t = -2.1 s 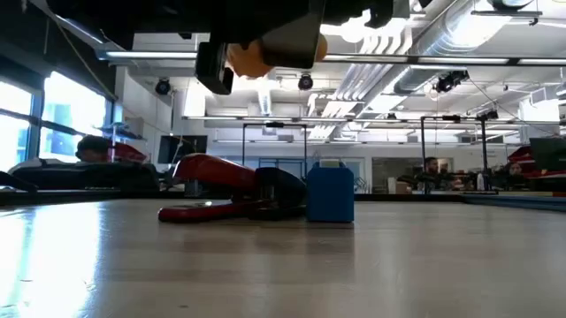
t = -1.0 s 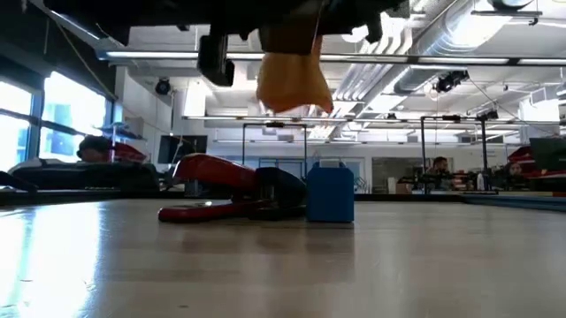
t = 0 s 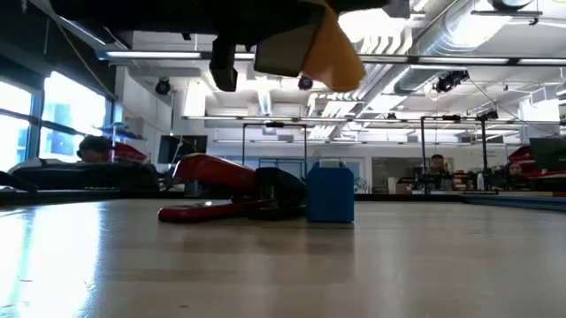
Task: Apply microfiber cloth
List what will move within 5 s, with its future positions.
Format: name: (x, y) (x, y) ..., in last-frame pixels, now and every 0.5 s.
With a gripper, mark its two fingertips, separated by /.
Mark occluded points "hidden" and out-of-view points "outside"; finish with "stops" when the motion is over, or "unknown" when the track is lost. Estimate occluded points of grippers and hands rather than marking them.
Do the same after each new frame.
orange microfiber cloth: (331, 50) (395, 12) (387, 55) (418, 100) (476, 146) (533, 192) (525, 190) (520, 189) stops
black smartphone: (288, 38) (249, 33) (236, 62) (216, 96) (192, 132) (168, 168) (147, 173) (96, 172) (35, 169) (33, 178) (37, 182)
left gripper: (321, 13)/(302, 26) (280, 7)/(264, 18) (254, 34)/(241, 42) (236, 67)/(225, 74) (223, 106)/(211, 111) (210, 144)/(198, 148) (183, 162)/(170, 163) (131, 178)/(120, 176) (80, 190)/(73, 186) (84, 200)/(77, 195) (87, 203)/(78, 198)
right gripper: (317, 4)/(319, 11) outside (390, 28)/(395, 33) (428, 60)/(431, 63) (491, 114)/(489, 113) (554, 168)/(548, 163) (515, 147)/(509, 143) (474, 136)/(468, 131) (443, 136)/(438, 131) (438, 134)/(432, 129) (438, 134)/(432, 129)

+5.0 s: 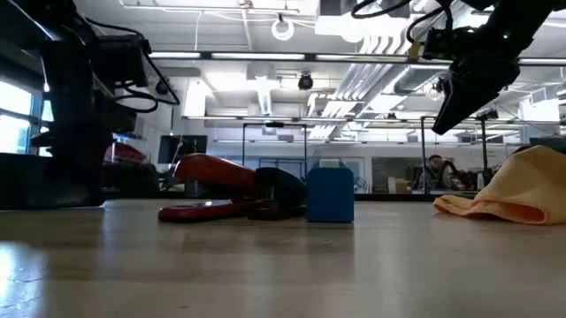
black smartphone: (37, 182) (42, 193) (47, 204) stops
left gripper: (87, 203)/(78, 198) (126, 168)/(111, 164) (165, 133)/(144, 130) (182, 85)/(182, 75) (174, 62)/(172, 49) (164, 58)/(160, 47) (149, 69)/(146, 60) (150, 74)/(147, 66) (151, 78)/(148, 71) (151, 79)/(148, 73) (148, 66)/(146, 60)
right gripper: (438, 134)/(432, 129) (431, 115)/(426, 111) (423, 96)/(419, 92) (439, 59)/(440, 49) (447, 35)/(453, 21) (444, 37)/(447, 28) (450, 51)/(452, 45) (446, 61)/(448, 55) (442, 71)/(444, 65) (440, 78)/(442, 72) (445, 71)/(447, 65)

